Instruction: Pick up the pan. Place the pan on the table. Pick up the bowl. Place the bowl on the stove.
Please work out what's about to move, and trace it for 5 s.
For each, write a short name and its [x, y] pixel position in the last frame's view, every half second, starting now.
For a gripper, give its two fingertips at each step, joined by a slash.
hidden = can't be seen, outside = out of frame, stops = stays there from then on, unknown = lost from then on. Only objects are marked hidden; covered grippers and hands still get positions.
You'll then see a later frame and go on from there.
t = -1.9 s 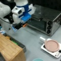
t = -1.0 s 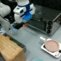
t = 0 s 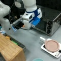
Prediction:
robot gripper: [31, 30]/[37, 25] [33, 32]/[39, 27] [35, 34]/[41, 29] [36, 36]/[41, 31] [37, 37]/[42, 32] [37, 39]/[43, 34] [38, 40]/[43, 35] [39, 42]/[44, 37] [39, 42]/[44, 37] [39, 42]/[44, 38] [40, 42]/[44, 38]

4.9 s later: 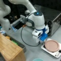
pink pan with white handle: [51, 45] [51, 45] [50, 45] [50, 44] [47, 42] [44, 39] [41, 37] [38, 36] [35, 36] [34, 37] [34, 38]
robot gripper: [39, 42]/[44, 38] [41, 41]/[43, 39] [41, 41]/[42, 39] [40, 40]/[42, 38] [38, 37]/[39, 35] [35, 35]/[37, 33] [32, 33]/[34, 31] [29, 32]/[30, 31] [26, 32]/[28, 30] [26, 34]/[27, 32] [25, 35]/[27, 33]

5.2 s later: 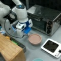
pink pan with white handle: [34, 39] [34, 39] [35, 40] [35, 41] [36, 43] stops
robot gripper: [25, 35]/[27, 33] [26, 35]/[28, 34] [26, 36]/[28, 34] [26, 37]/[29, 35] [26, 38]/[30, 35] [26, 39]/[31, 34] [25, 36]/[30, 31] [23, 32]/[29, 28] [23, 32]/[30, 28] [24, 38]/[30, 33] [24, 47]/[31, 41]

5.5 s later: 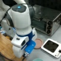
robot gripper: [24, 56]/[32, 50] [28, 60]/[35, 57] outside outside outside outside outside outside outside outside outside

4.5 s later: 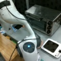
teal bowl: [39, 60] [39, 60] [40, 59] [44, 54] [49, 49] [53, 45] [55, 42] [55, 42] [53, 43] stops
orange toy carrot: hidden hidden [41, 59] [45, 56] [50, 50] [53, 46] [55, 43] [55, 43] [54, 44] stops
robot gripper: outside outside outside [41, 57]/[41, 56] [43, 54]/[44, 53] [47, 50]/[48, 49] [49, 46]/[50, 45] [49, 46]/[50, 45] [48, 48]/[49, 47] [46, 49]/[50, 45] [45, 50]/[51, 44]

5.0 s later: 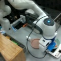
robot gripper: [45, 50]/[51, 44] [45, 48]/[50, 42] [43, 44]/[49, 38] [41, 42]/[47, 36] [36, 38]/[42, 33] [31, 35]/[37, 30] [27, 32]/[32, 28] [24, 34]/[30, 29] [25, 37]/[31, 33] [26, 40]/[32, 35] [26, 42]/[32, 38]

